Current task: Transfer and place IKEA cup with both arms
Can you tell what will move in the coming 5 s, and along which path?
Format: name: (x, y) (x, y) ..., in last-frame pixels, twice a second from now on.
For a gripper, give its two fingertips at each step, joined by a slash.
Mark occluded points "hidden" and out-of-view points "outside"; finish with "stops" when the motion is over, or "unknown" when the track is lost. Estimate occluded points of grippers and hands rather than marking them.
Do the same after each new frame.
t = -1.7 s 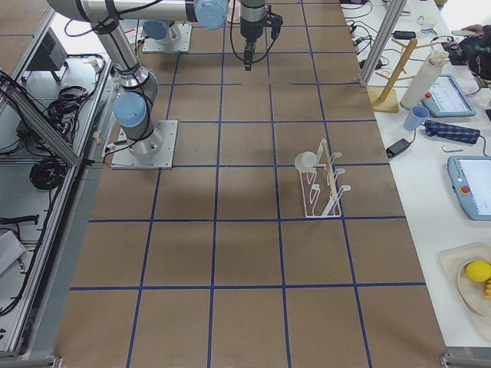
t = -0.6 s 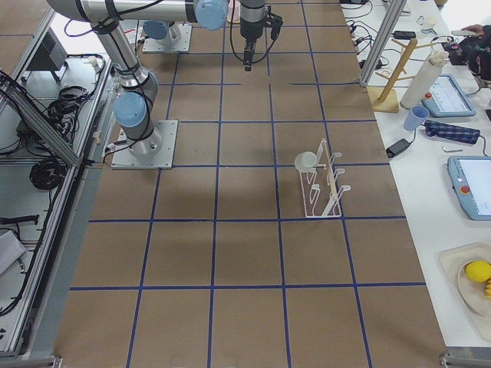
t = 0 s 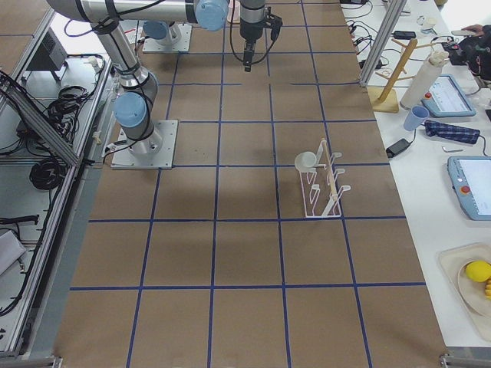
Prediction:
robot's right gripper: (251, 55)/(248, 71) (251, 55)/(248, 71) (251, 56)/(248, 71) (251, 56)/(248, 72) (253, 56)/(250, 72) (256, 58)/(252, 74) (262, 74)/(258, 92) (273, 99)/(272, 119) (288, 123)/(292, 143) (292, 137)/(304, 154) (298, 145)/(313, 160)

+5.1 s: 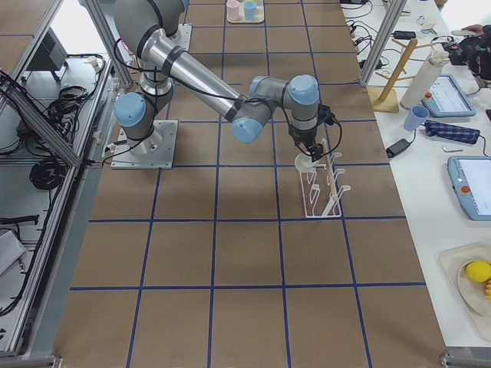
white cup: (305, 162) (305, 162) (305, 162) (305, 161) (305, 161) (305, 162) (305, 162) (305, 161) (304, 157) (299, 146) (296, 138)
robot's right gripper: (299, 146)/(314, 160) (300, 148)/(315, 163) (300, 151)/(316, 165) (300, 152)/(315, 167) (299, 153)/(314, 168) (299, 155)/(312, 168) (300, 155)/(312, 167) (300, 156)/(312, 167) (301, 152)/(312, 163) (295, 140)/(307, 151) (291, 118)/(304, 129)

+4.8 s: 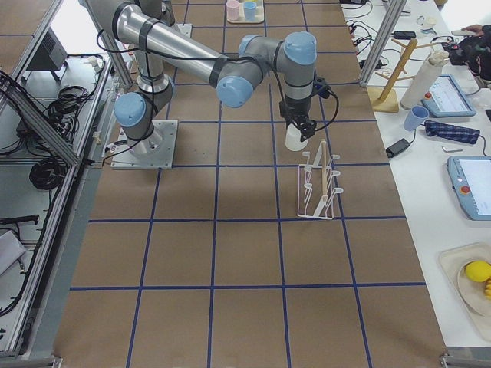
robot's right gripper: (291, 129)/(303, 140) (291, 91)/(304, 102) (291, 37)/(300, 52) outside/(291, 17) outside/(276, 10) outside/(272, 9) outside/(271, 5) outside/(268, 2) stops

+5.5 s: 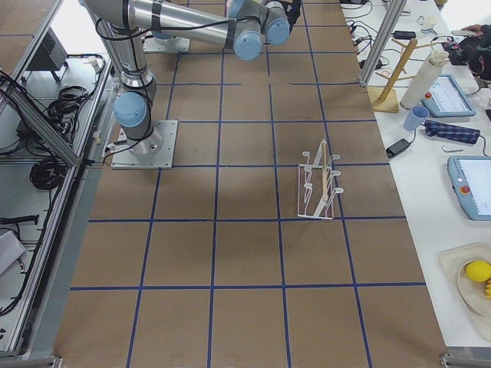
robot's right gripper: outside/(267, 4) outside/(272, 9) (280, 1)/(275, 25) (273, 25)/(267, 48) (264, 54)/(259, 72) (258, 59)/(252, 74) (258, 56)/(254, 70) stops

